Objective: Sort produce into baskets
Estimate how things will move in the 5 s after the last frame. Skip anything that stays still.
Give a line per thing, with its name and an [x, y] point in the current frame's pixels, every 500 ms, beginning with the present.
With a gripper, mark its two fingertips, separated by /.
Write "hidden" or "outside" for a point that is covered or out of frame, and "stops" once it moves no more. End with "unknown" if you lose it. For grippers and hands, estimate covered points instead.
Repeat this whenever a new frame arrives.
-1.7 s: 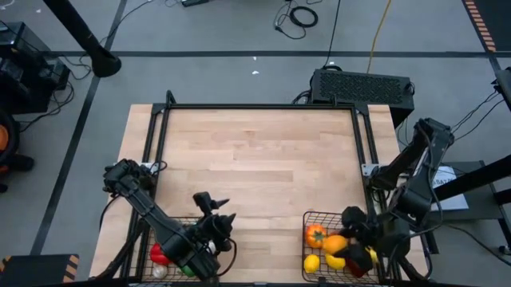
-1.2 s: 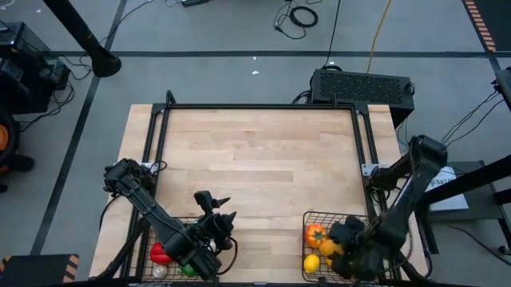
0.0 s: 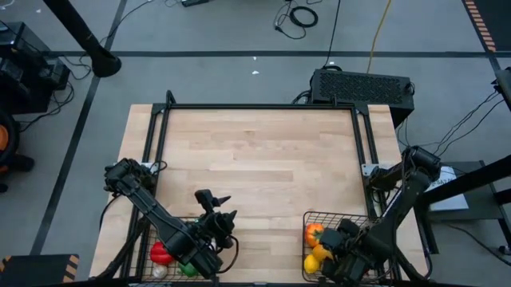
robot's left gripper: [230, 196]/[236, 210] [236, 188]/[242, 201] [254, 164]/[255, 170] [271, 160]/[271, 162] [252, 156]/[252, 157] [229, 153]/[229, 153] [214, 155]/[214, 156] [208, 158]/[208, 159] [205, 161]/[205, 162] [202, 161]/[202, 162] [198, 160]/[198, 160]
robot's right gripper: [324, 260]/[331, 243] [312, 226]/[319, 206] [311, 165]/[314, 160] [287, 168]/[287, 168] [287, 173]/[287, 172] [290, 169]/[290, 169] [301, 172]/[301, 172] [302, 172]/[302, 172] [304, 174]/[304, 174] [307, 175]/[307, 175] [311, 176]/[311, 176]

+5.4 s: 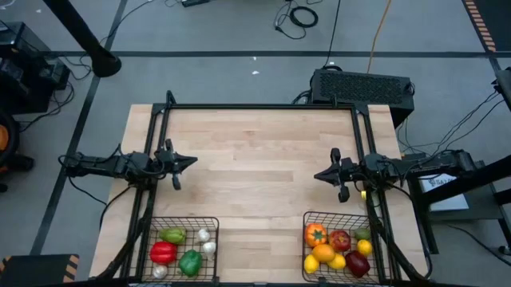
robot's left gripper: [197, 159]/[198, 159] [197, 158]/[197, 158] [197, 159]/[197, 159] [198, 160]/[198, 161] [199, 163]/[199, 163] [198, 161]/[199, 162] [198, 161]/[198, 162] [198, 161]/[198, 162] [198, 161]/[199, 162] [199, 170]/[199, 171] [198, 168]/[198, 169]

